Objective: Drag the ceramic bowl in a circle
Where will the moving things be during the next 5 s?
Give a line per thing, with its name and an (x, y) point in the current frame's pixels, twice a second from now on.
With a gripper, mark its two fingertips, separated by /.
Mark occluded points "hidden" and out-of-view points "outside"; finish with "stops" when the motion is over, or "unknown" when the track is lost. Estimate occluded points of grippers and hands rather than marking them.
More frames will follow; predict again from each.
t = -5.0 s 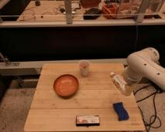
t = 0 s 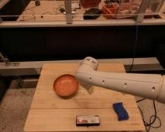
orange ceramic bowl: (66, 86) (66, 86) (66, 86) (65, 87) (65, 87) (65, 88) (65, 88) (65, 88) stops
robot's right gripper: (91, 93)/(78, 80) (90, 92)/(76, 80) (88, 92)/(75, 80) (87, 91)/(74, 80) (86, 91)/(73, 80) (84, 91)/(71, 81) (80, 90)/(73, 85) (76, 91)/(75, 90) (78, 93)/(76, 92) (78, 94)/(77, 93) (76, 95)/(75, 94)

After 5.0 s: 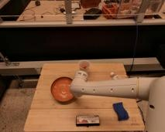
orange ceramic bowl: (64, 89) (64, 89) (64, 89) (65, 88) (65, 88) (65, 88) (65, 87) (66, 87) stops
robot's right gripper: (76, 95)/(75, 94) (80, 94)/(78, 93) (76, 95)/(74, 94) (78, 94)/(77, 93) (76, 94)/(75, 93) (76, 94)/(75, 93) (77, 93)/(76, 93) (77, 93)/(76, 92) (78, 92)/(77, 91) stops

